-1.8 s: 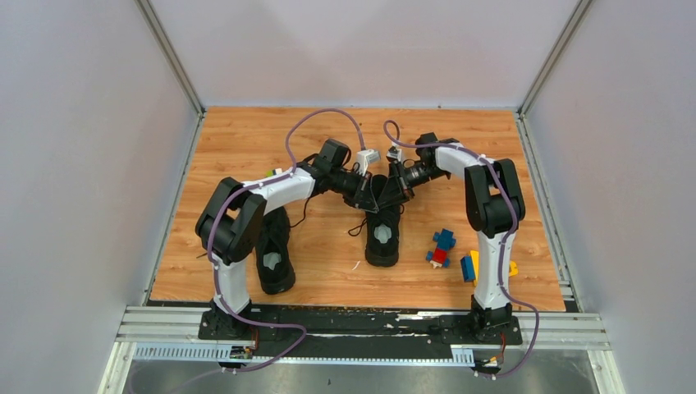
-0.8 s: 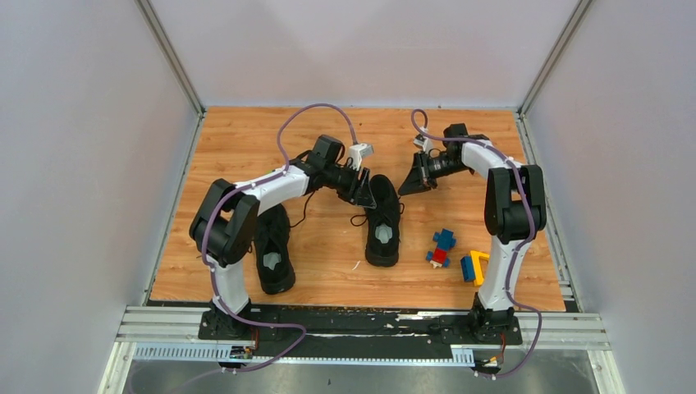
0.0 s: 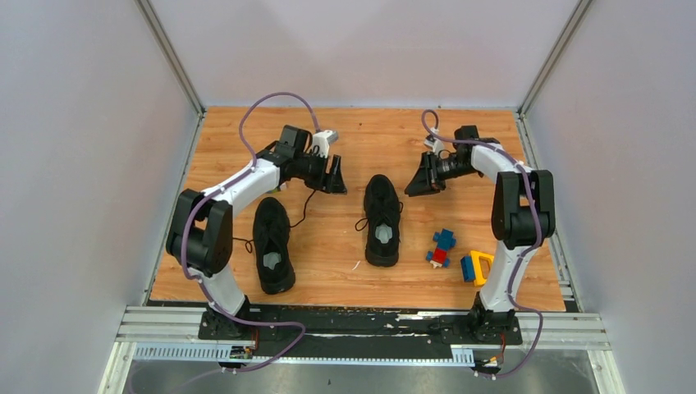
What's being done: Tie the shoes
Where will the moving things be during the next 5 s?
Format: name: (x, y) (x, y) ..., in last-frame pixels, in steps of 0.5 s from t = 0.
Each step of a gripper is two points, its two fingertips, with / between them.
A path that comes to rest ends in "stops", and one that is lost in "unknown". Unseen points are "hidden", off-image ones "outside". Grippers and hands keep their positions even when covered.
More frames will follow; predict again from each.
robot's left gripper: (333, 187)/(347, 192) (349, 221)/(357, 227) (359, 227)/(365, 233) (360, 228)/(360, 228) (349, 223)/(349, 223) (338, 218)/(338, 218) (331, 219)/(331, 219) (347, 219)/(347, 219) (349, 220)/(349, 220) (349, 221)/(349, 221) (338, 220)/(338, 220)
robot's right gripper: (406, 192)/(408, 193) (408, 198)/(412, 205) (399, 203)/(401, 208) (401, 205)/(401, 206) (420, 206)/(421, 206) (427, 211)/(427, 211) (432, 209)/(432, 210) (398, 207)/(403, 214) (394, 206)/(398, 214) (399, 207)/(399, 208) (422, 209)/(422, 209)

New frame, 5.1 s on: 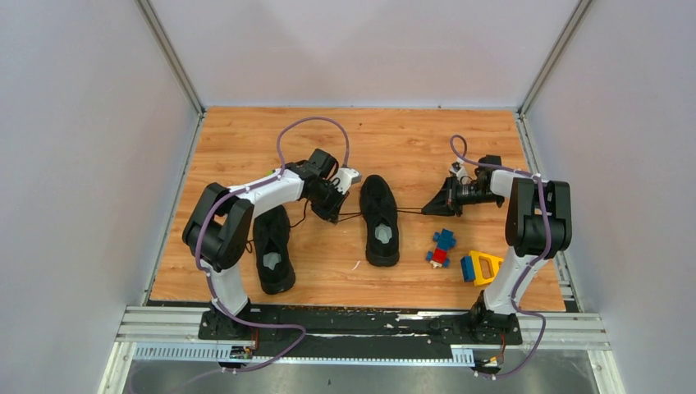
black lace-up shoe: (380, 220) (380, 220) (380, 220) (380, 220) (385, 216) (401, 206) (413, 194) (423, 184) stops
black lace-up shoe: (273, 245) (273, 245) (273, 245) (273, 245) (273, 245) (273, 245) (273, 245) (273, 245) (273, 245) (297, 235) (333, 214)
robot's left gripper: (336, 222)/(336, 222) (334, 219)/(334, 219) (339, 203)/(347, 210) (281, 151)/(305, 164) (248, 191)/(275, 203) (255, 196)/(280, 208) (246, 201)/(270, 217) (257, 231)/(268, 253) (264, 240)/(268, 246) (286, 223)/(286, 223) (329, 203)/(329, 203)
robot's right gripper: (423, 210)/(423, 211) (426, 211)/(426, 212) (421, 199)/(424, 204) (381, 236)/(384, 226) (368, 270)/(368, 258) (385, 236)/(385, 221) (396, 212)/(401, 196) (412, 135)/(440, 124) (405, 160)/(429, 155) (405, 162)/(429, 158) (414, 163)/(438, 160)

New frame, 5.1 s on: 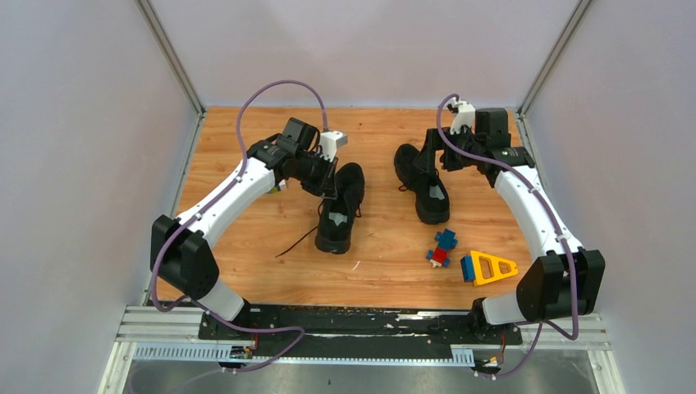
black lace-up shoe: (340, 208) (335, 226) (342, 231) stops
robot's left gripper: (337, 196)/(337, 196) (332, 216)/(332, 216) (334, 212)/(343, 214) (285, 199)/(303, 197) (286, 218)/(302, 213) (289, 218)/(305, 212) (306, 236)/(318, 220) (326, 230)/(327, 230) (332, 197)/(332, 197) (339, 209)/(339, 209) (340, 209)/(340, 209)
robot's right gripper: (413, 163)/(438, 160) (405, 173)/(423, 172) (372, 193)/(389, 190) (365, 188)/(380, 185) (366, 188)/(367, 188) (377, 158)/(378, 158) (380, 176)/(380, 176) (382, 176)/(384, 175) (354, 178)/(362, 177) (339, 189)/(347, 202) (331, 192)/(337, 205)

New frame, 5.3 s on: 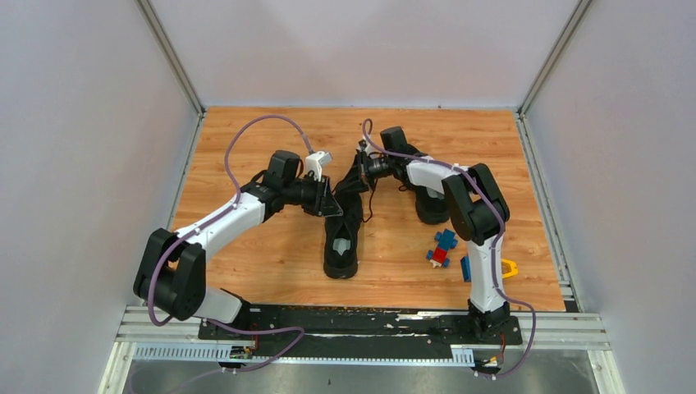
robot's left gripper: (340, 211)/(343, 212) (306, 184)/(320, 171) (322, 189)/(327, 164) (327, 192)/(330, 170) (327, 176)/(327, 176) (322, 177)/(322, 177) (319, 178)/(319, 178) (319, 177)/(319, 177) (321, 179)/(321, 179) (338, 183)/(338, 183) (349, 190)/(349, 190)
robot's right gripper: (337, 190)/(337, 191) (336, 178)/(337, 178) (330, 190)/(330, 190) (321, 202)/(322, 201) (319, 211)/(320, 211) (340, 201)/(347, 195) (375, 183)/(383, 183) (375, 184)/(381, 185) (378, 183)/(378, 183) (364, 152)/(364, 152) (352, 167)/(352, 166)

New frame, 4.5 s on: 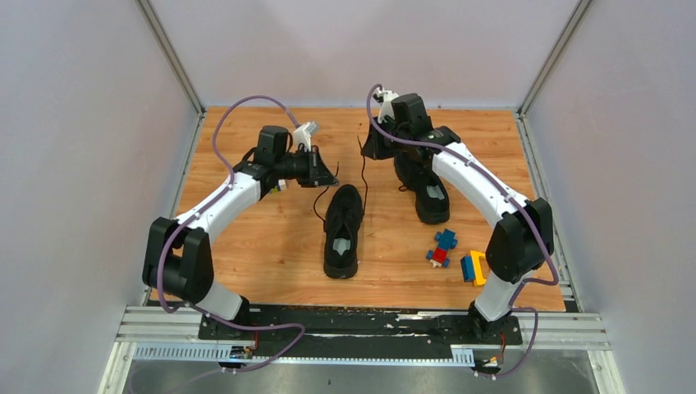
robot's left gripper: (338, 182)/(338, 182) (350, 191)/(350, 191) (349, 192)/(349, 192) (350, 192)/(351, 194) (349, 200)/(353, 204) (343, 198)/(349, 203) (326, 194)/(336, 202) (329, 202)/(334, 206) (331, 206)/(331, 206) (331, 205)/(331, 205) (340, 196)/(340, 196)
robot's right gripper: (362, 153)/(363, 153) (351, 167)/(351, 167) (343, 171)/(344, 171) (342, 177)/(342, 177) (343, 188)/(343, 188) (346, 185)/(350, 186) (354, 191)/(359, 191) (345, 189)/(349, 188) (340, 195)/(342, 194) (339, 191)/(339, 191) (335, 187)/(336, 187)

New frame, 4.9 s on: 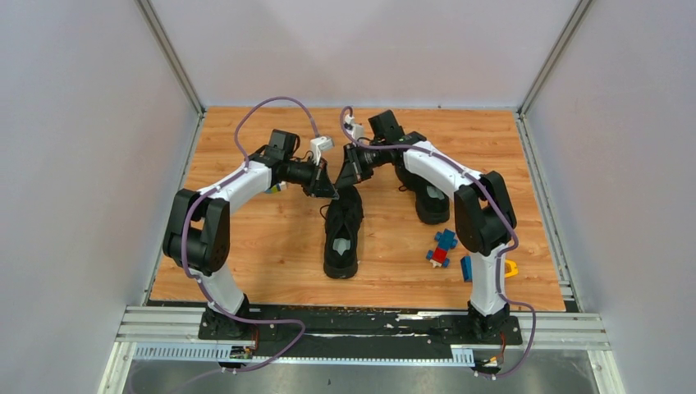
robot's right gripper: (335, 187)/(336, 187) (339, 197)/(341, 197) (356, 180)/(359, 177) (348, 195)/(347, 188) (349, 194)/(348, 187) (346, 193)/(346, 191) (352, 189)/(351, 188) (353, 210)/(353, 209) (356, 218)/(356, 218) (358, 222)/(358, 222) (361, 225)/(361, 225)

